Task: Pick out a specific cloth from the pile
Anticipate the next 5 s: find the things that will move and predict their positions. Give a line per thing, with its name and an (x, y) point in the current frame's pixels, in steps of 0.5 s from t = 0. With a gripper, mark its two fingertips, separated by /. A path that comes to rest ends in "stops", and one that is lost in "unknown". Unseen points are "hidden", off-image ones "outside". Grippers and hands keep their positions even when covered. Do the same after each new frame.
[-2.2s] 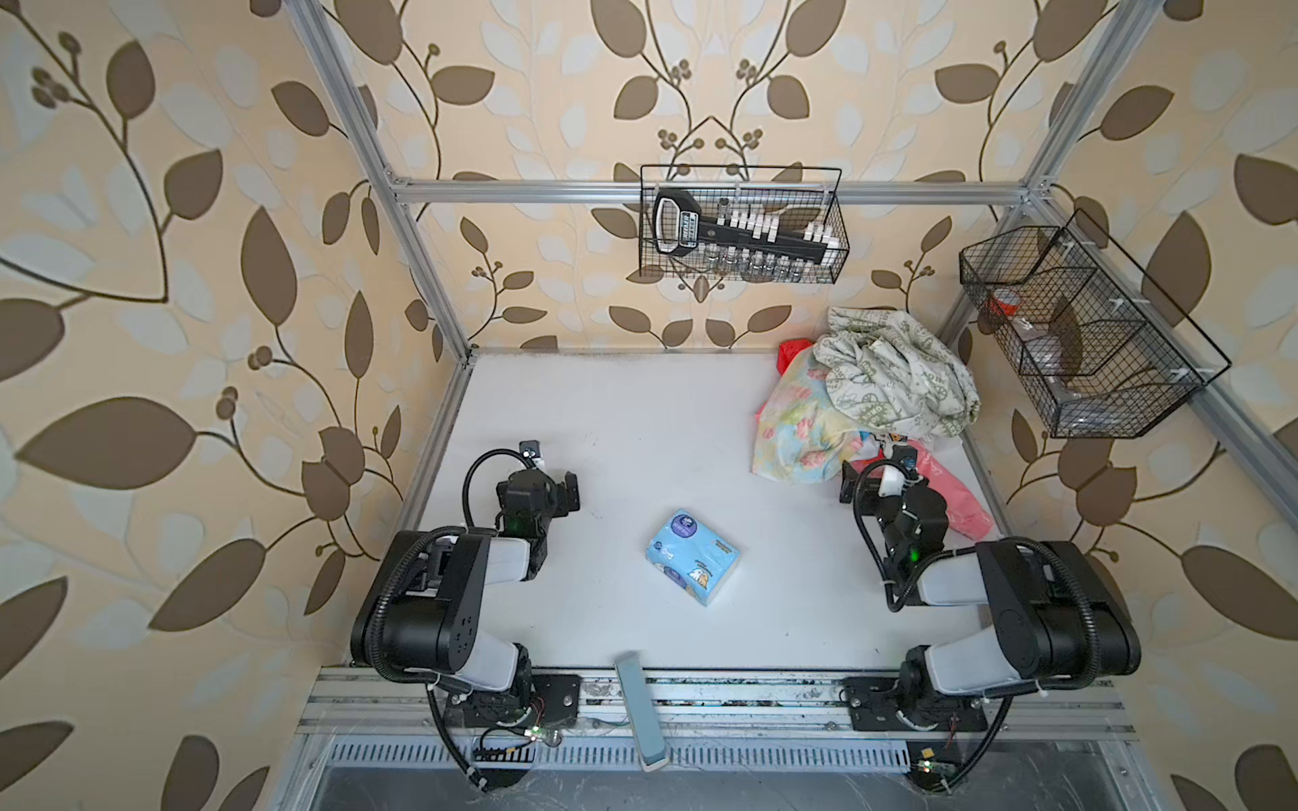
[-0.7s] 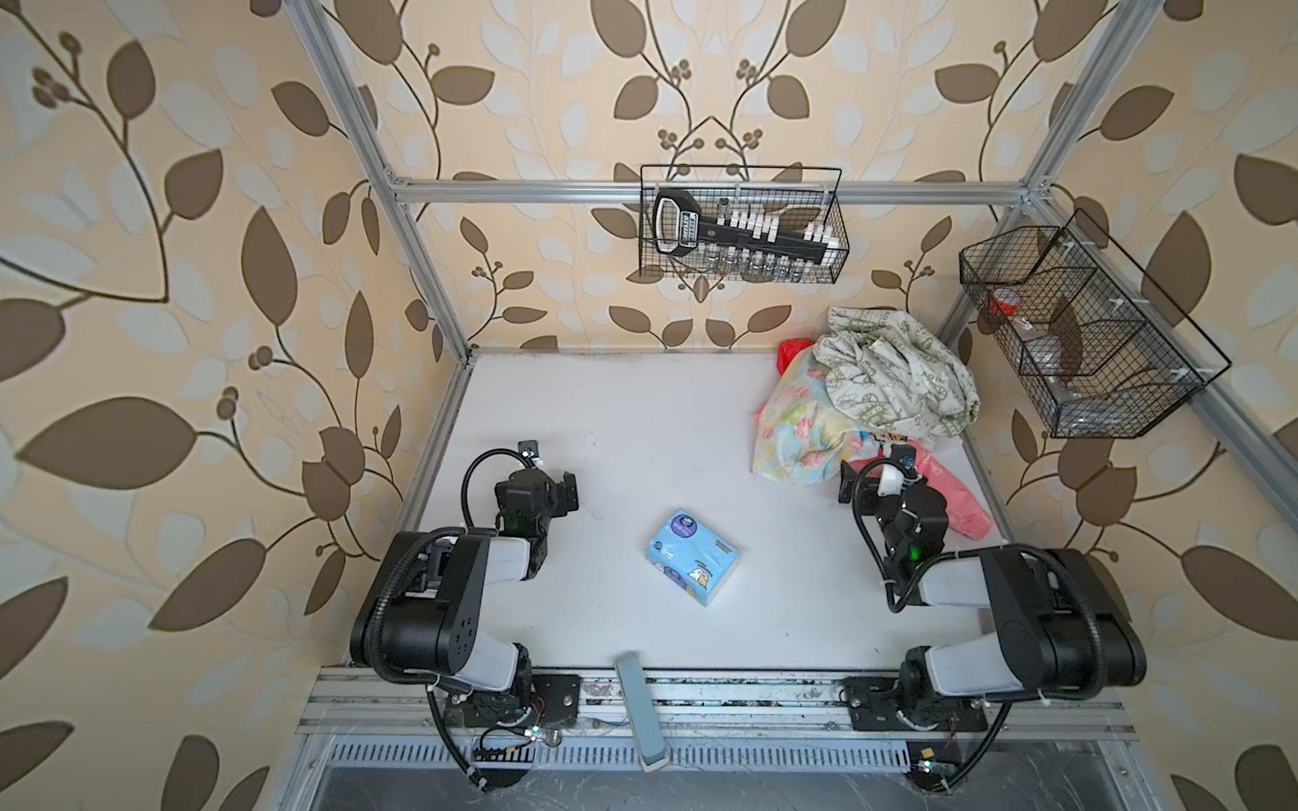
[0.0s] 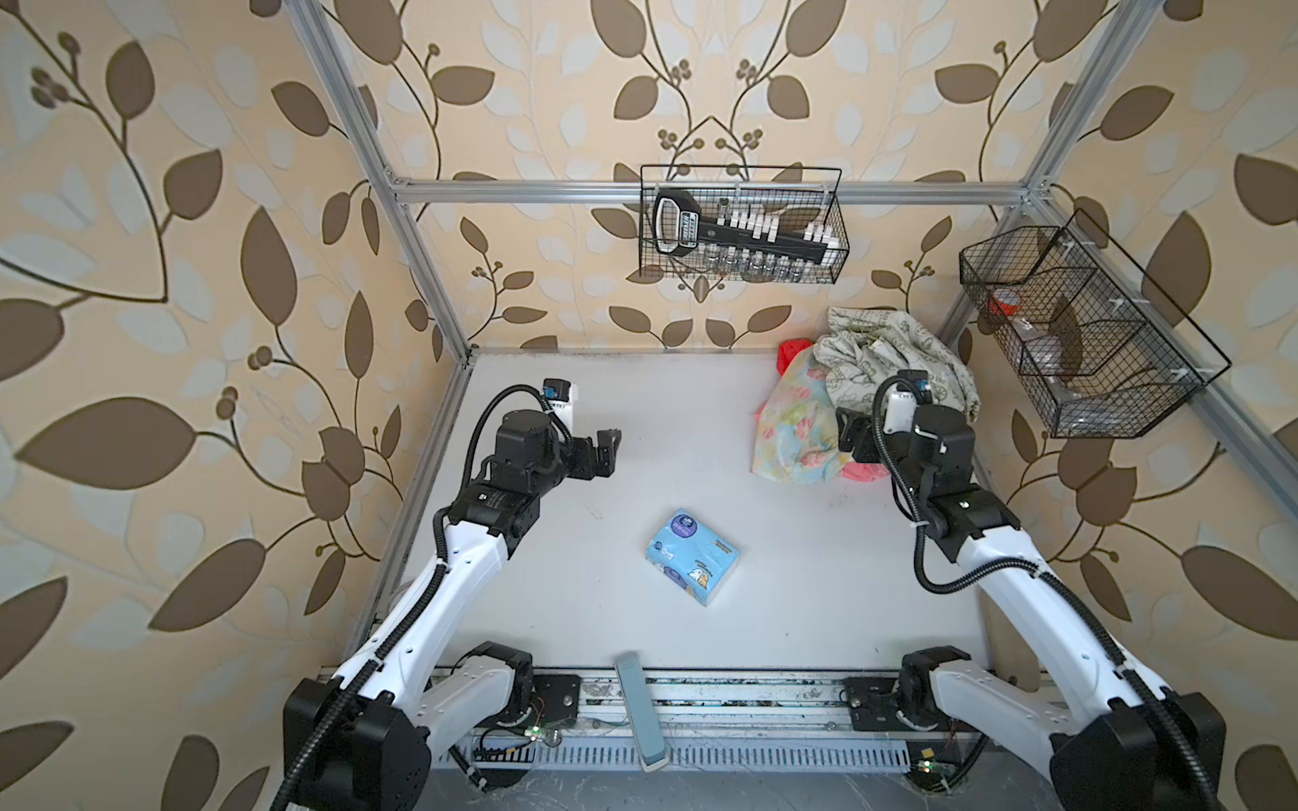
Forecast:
pastel floral cloth: (813, 420) (813, 420) (813, 420) (813, 420) (813, 420) (811, 420) (813, 416) (827, 399) (836, 376) (857, 353) (864, 342)
cream cloth with green print: (894, 373) (894, 373) (894, 373) (894, 373) (894, 373) (894, 373) (894, 373) (903, 375) (900, 391) (890, 399) (888, 399)
red and rainbow cloth: (827, 397) (827, 397) (827, 397) (827, 397) (827, 397) (827, 397) (827, 397) (819, 417) (796, 441) stops
pink patterned cloth: (878, 462) (878, 462) (878, 462) (878, 462) (878, 462) (878, 462) (878, 462) (865, 469) (834, 491) (826, 497) (825, 497)
left gripper: (617, 432)/(566, 426) (671, 481)/(633, 458) (680, 493)/(645, 467) (684, 499)/(652, 471) (685, 500)/(654, 472) (685, 503)/(655, 472) (688, 505)/(655, 474) (686, 506)/(655, 474) stops
right gripper: (840, 414)/(892, 414) (797, 434)/(842, 432) (795, 429)/(835, 426) (797, 429)/(833, 425) (792, 427)/(823, 423) (781, 424)/(803, 420) (785, 416)/(793, 416) (813, 380)/(821, 378) (845, 334)/(853, 332) (883, 281)/(891, 277) (889, 218)/(895, 212)

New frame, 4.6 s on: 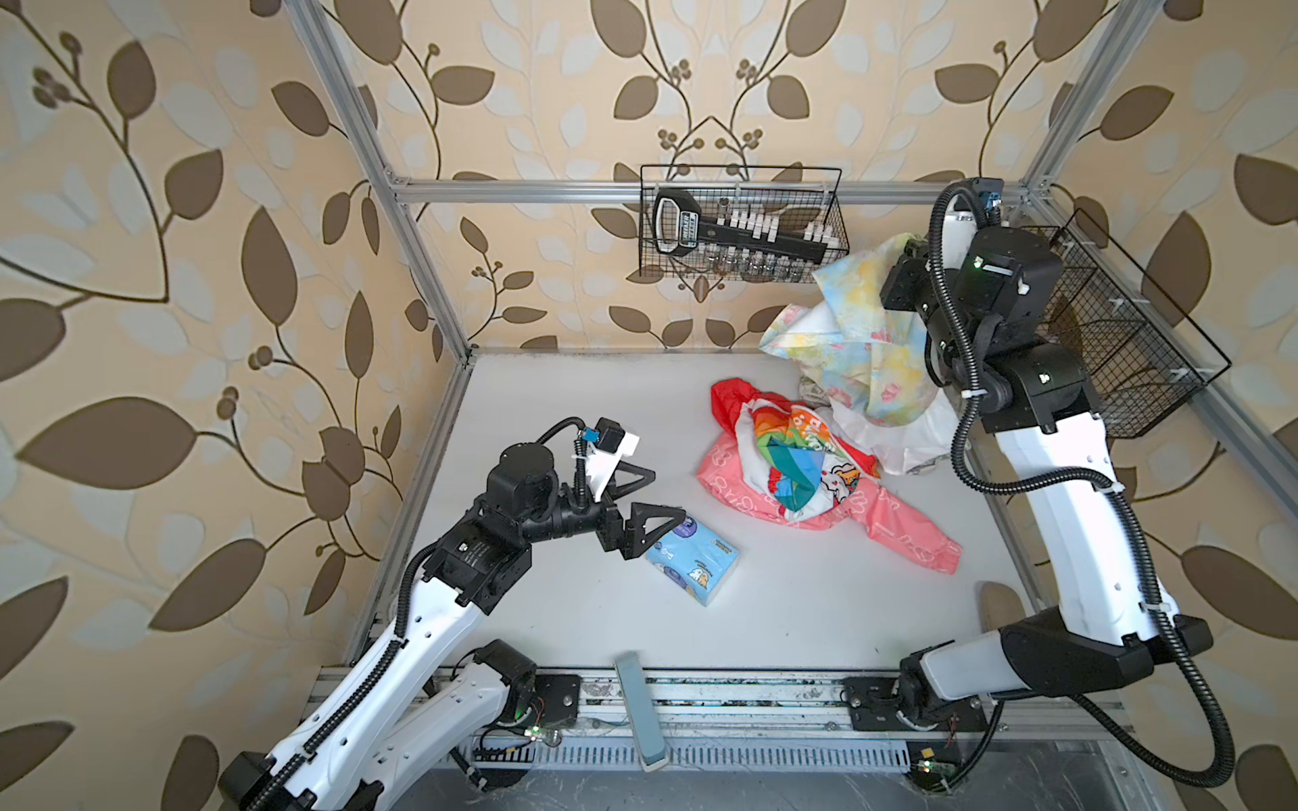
pastel floral cloth: (862, 349) (864, 341) (754, 342) (653, 353) (611, 399) (636, 416) (631, 419) (612, 419) (563, 427) (538, 430) (540, 431)
left gripper: (685, 513)/(655, 474) (679, 513)/(647, 472) (665, 516)/(628, 476) (652, 519)/(611, 478) stops
right gripper: (890, 270)/(898, 266) (888, 205)/(894, 199) (758, 227)/(763, 221) (642, 259)/(646, 253) (606, 327)/(609, 323) (641, 387)/(642, 382) (659, 421)/(661, 415) (634, 437)/(636, 431) (591, 448)/(593, 441) (570, 444)/(574, 435) (570, 434)/(587, 422)

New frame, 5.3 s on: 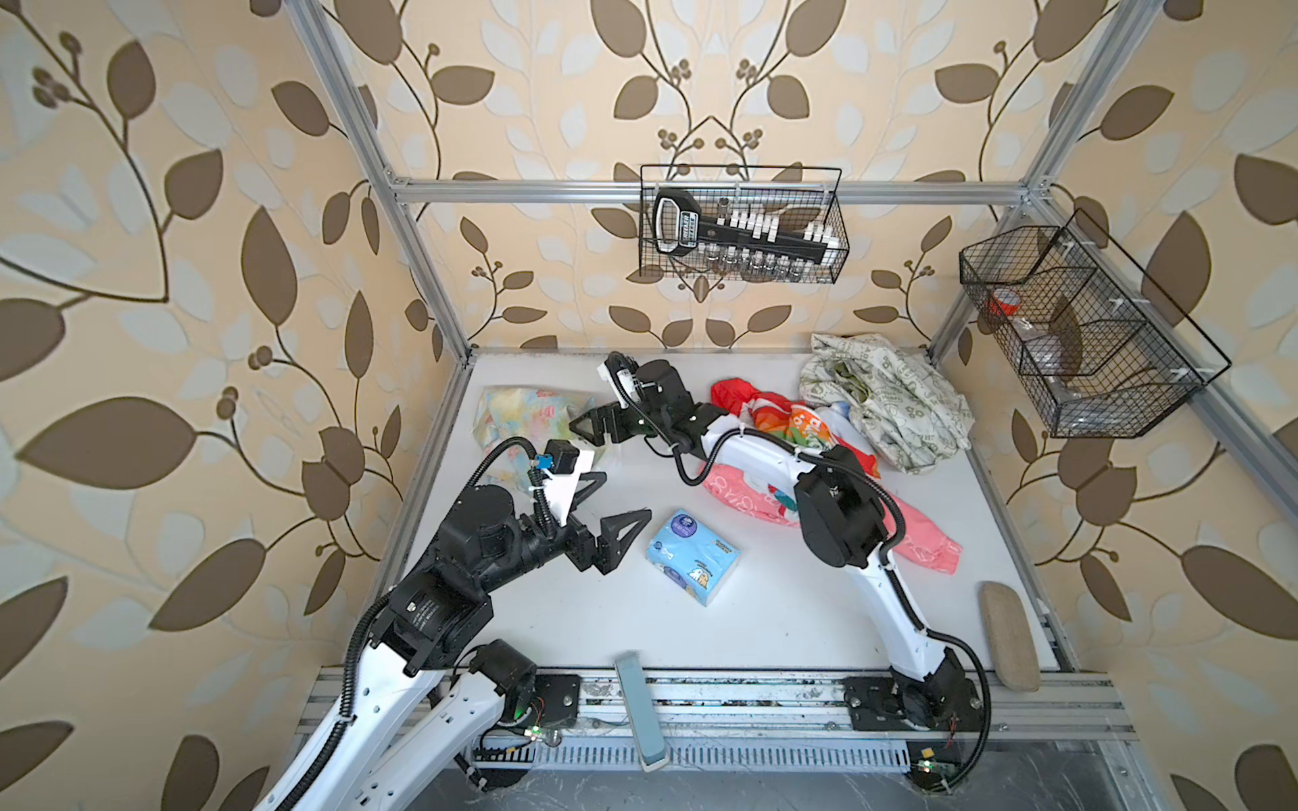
left gripper: (651, 513)/(606, 476) (632, 495)/(583, 472) (593, 474)/(533, 472) (577, 481)/(512, 482) (574, 474)/(512, 476) stops
right gripper: (570, 428)/(594, 414) (706, 438)/(740, 430) (824, 455)/(876, 456) (840, 470)/(894, 472) stops

